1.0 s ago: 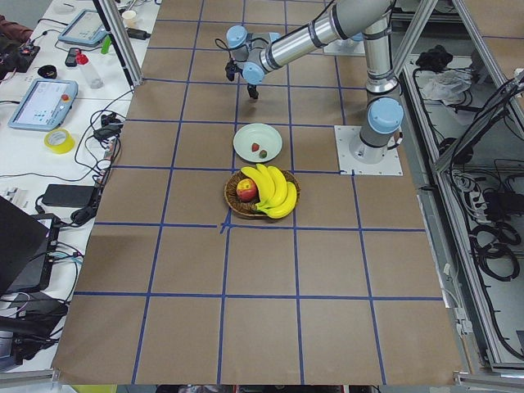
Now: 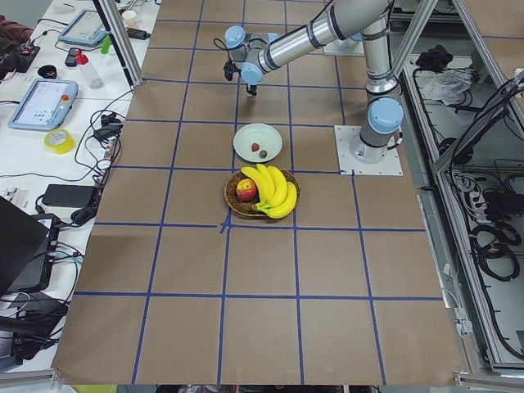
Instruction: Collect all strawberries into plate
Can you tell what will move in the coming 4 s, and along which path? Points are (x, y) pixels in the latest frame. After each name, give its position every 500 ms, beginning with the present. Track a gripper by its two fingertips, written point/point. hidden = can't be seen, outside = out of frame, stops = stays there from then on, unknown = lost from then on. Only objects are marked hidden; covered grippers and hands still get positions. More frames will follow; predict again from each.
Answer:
red strawberry: (253, 93) (252, 107) (251, 121) (251, 138) (260, 135) (266, 132) stops
robot's left gripper: (254, 96)/(254, 91) (241, 100)/(242, 95) (244, 124)/(245, 119) (255, 136)/(255, 128) (246, 127)/(246, 110) (238, 100)/(238, 83) (243, 84)/(242, 67) (241, 78)/(241, 62) (243, 70)/(244, 54)

